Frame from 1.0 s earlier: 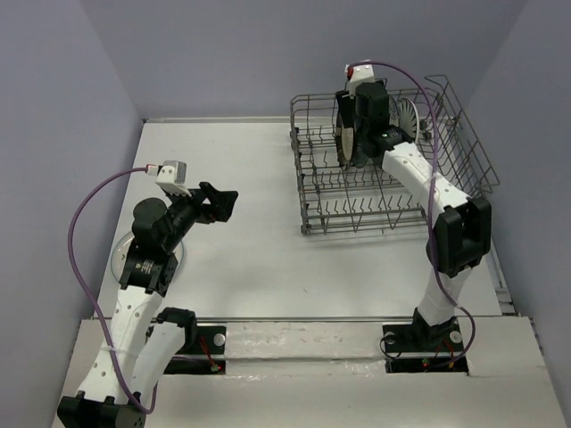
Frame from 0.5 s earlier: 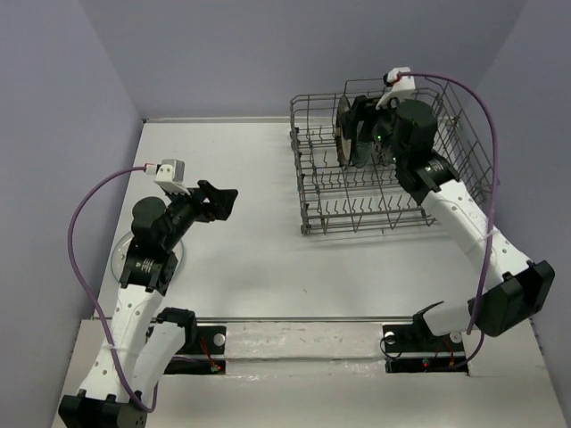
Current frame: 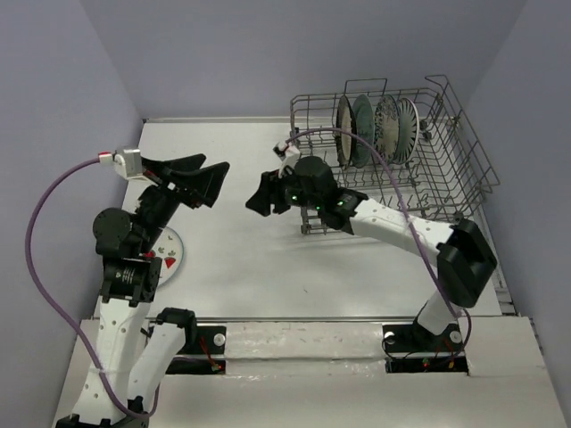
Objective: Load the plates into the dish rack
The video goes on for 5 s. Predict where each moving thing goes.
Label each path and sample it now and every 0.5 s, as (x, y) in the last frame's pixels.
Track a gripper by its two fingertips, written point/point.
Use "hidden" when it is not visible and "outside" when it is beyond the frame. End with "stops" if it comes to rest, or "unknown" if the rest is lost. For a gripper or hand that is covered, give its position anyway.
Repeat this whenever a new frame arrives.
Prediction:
white plate with watermelon pattern: (147, 258) (147, 258) (149, 257) (148, 257) (167, 263) (206, 263) (210, 262) (219, 254) (251, 188) (264, 183) (268, 193)
robot's left gripper: (204, 154)/(226, 162) (211, 168)/(235, 190) (221, 194)/(247, 214) (217, 197)/(245, 212) (213, 196)/(242, 210) (216, 196)/(245, 208) (200, 196)/(231, 199) (195, 196)/(226, 197) (205, 197)/(233, 197) (231, 202)/(253, 200) (245, 199)/(247, 199)
robot's right gripper: (245, 204)/(257, 199) (188, 241)/(201, 235) (178, 246)/(191, 242) (179, 247)/(185, 245) (198, 243)/(199, 243) (239, 246)/(247, 244) (242, 249)/(242, 248) (247, 234)/(248, 234) (283, 171)/(283, 171) (298, 166)/(299, 166) (298, 180)/(302, 180)

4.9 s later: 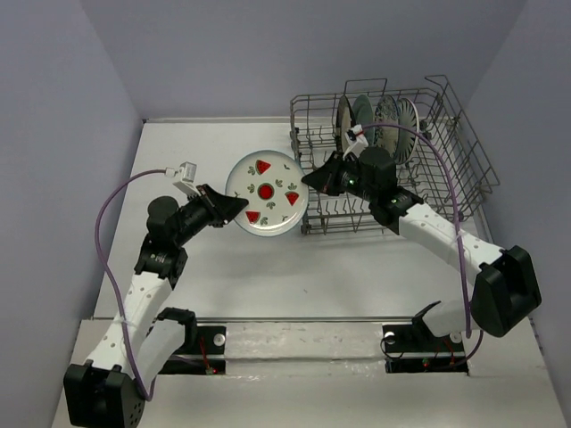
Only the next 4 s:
white plate with watermelon pattern: (267, 193) (273, 196) (278, 197) (309, 122) (316, 106) (318, 133) stops
robot's left gripper: (245, 200)/(247, 199) (253, 201)/(254, 202) (247, 196)/(260, 202) (230, 198)/(255, 205) (231, 203)/(256, 211) (231, 204)/(257, 212) (228, 203)/(254, 210) (223, 199)/(249, 205) (222, 186)/(247, 194)
robot's right gripper: (301, 179)/(302, 179) (285, 198)/(292, 193) (292, 195)/(293, 194) (319, 125)/(322, 125) (329, 106)/(332, 106) (324, 129)/(327, 128) (316, 132)/(335, 130) (329, 122)/(362, 121) (392, 198)/(419, 189)

